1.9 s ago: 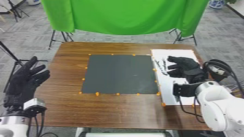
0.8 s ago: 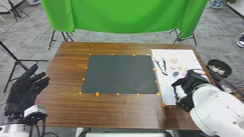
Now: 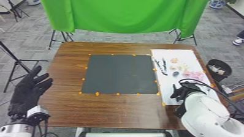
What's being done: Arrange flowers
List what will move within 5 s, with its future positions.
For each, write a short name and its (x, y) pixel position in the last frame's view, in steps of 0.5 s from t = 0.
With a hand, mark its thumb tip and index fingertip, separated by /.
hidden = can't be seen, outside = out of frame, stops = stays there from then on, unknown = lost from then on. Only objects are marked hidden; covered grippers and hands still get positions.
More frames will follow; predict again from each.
left black-gloved robot hand: (40, 67)/(48, 75) (42, 67)/(50, 75) (42, 67)/(50, 75) (42, 67)/(50, 75) (42, 68)/(50, 76) (41, 67)/(49, 75) (40, 67)/(48, 75) (39, 66)/(48, 74) (38, 65)/(47, 73) (37, 63)/(46, 71) (43, 53)/(51, 61)
right black-gloved robot hand: (178, 100)/(171, 97) (177, 100)/(171, 97) (177, 100)/(171, 97) (177, 99)/(172, 97) (177, 97)/(173, 95) (178, 93)/(174, 92) (179, 89)/(175, 89) (169, 84)/(165, 84) (143, 76)/(139, 75) (118, 69)/(113, 66) (103, 75)/(99, 71)

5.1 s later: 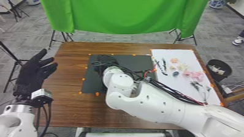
left black-gloved robot hand: (45, 50)/(53, 59) (56, 48)/(63, 57) (46, 48)/(55, 56) (34, 59)/(43, 68) (38, 61)/(47, 69) (41, 61)/(50, 69) (43, 60)/(52, 68) (43, 60)/(52, 68) (45, 61)/(54, 69) stops
right black-gloved robot hand: (101, 77)/(97, 73) (103, 84)/(99, 80) (102, 86)/(96, 82) (101, 76)/(89, 71) (107, 86)/(100, 82) (109, 92)/(105, 89) (105, 93)/(100, 89) (103, 94)/(98, 91) (104, 92)/(99, 89) (103, 92)/(99, 89) (106, 88)/(99, 86)

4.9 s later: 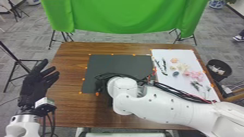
left black-gloved robot hand: (46, 60)/(55, 68) (41, 66)/(49, 74) (37, 68)/(46, 76) (38, 66)/(48, 74) stops
right black-gloved robot hand: (102, 92)/(97, 90) (120, 72)/(107, 68) (163, 76)/(152, 73) (187, 82)/(177, 80) (193, 85)/(184, 82) (198, 87)/(189, 84) (202, 89)/(194, 85) (204, 90)/(197, 86) (204, 91)/(198, 87) (204, 91)/(198, 87) (205, 90)/(199, 84)

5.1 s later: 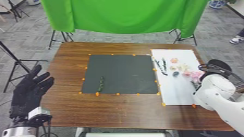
bushy branched green sprig: (201, 90) (201, 90) (201, 90) (201, 90) (199, 86) (194, 76) (155, 66) (124, 73) (115, 80) (114, 82) (113, 83)
left black-gloved robot hand: (39, 66)/(49, 74) (40, 66)/(49, 74) (41, 66)/(50, 74) (41, 66)/(50, 73) (41, 66)/(50, 74) (39, 67)/(48, 74) (38, 65)/(47, 73) (44, 60)/(53, 68) (50, 55)/(58, 64) (52, 54)/(61, 62) (53, 53)/(61, 62)
right black-gloved robot hand: (205, 89)/(200, 83) (204, 89)/(198, 82) (200, 91)/(193, 88) (200, 92)/(194, 90) (199, 89)/(195, 86) (197, 79)/(193, 75) (158, 68)/(154, 63) (128, 75)/(124, 72) (120, 83)/(116, 79) (118, 85)/(114, 82) (118, 86)/(114, 83)

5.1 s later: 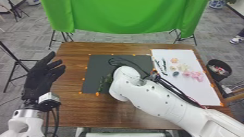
left black-gloved robot hand: (53, 53)/(61, 62) (54, 54)/(62, 62) (52, 56)/(60, 65) (48, 59)/(56, 67) (42, 64)/(51, 72) (46, 62)/(55, 70) (48, 61)/(57, 69) (50, 60)/(59, 68) stops
right black-gloved robot hand: (117, 86)/(114, 83) (115, 86)/(104, 79) (113, 83)/(100, 75) (109, 80)/(96, 72) (138, 58)/(125, 53) (161, 63)/(153, 56) (161, 70)/(154, 66) (163, 72)/(156, 70) (164, 73)/(159, 71) (165, 73)/(161, 71) (166, 72)/(162, 70)

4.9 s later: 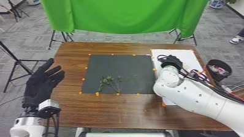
forked dark green sprig: (161, 67) hidden hidden (155, 62) (147, 69) (138, 76) (132, 82) stops
left black-gloved robot hand: (52, 60)/(60, 68) (51, 61)/(59, 69) (49, 62)/(58, 70) (48, 63)/(57, 71) (48, 63)/(57, 71) (48, 64)/(57, 72) (49, 65)/(58, 73) (49, 65)/(57, 73) (47, 66)/(56, 73) (46, 67)/(54, 75) (48, 67)/(56, 75)
right black-gloved robot hand: (166, 73)/(162, 71) (166, 70)/(162, 68) (165, 67)/(160, 65) (161, 65)/(156, 62) (154, 73)/(149, 70) (146, 81)/(142, 77) (140, 88)/(137, 84) (140, 90)/(136, 87) (141, 90)/(135, 86) (154, 70)/(143, 65) (170, 71)/(162, 69)

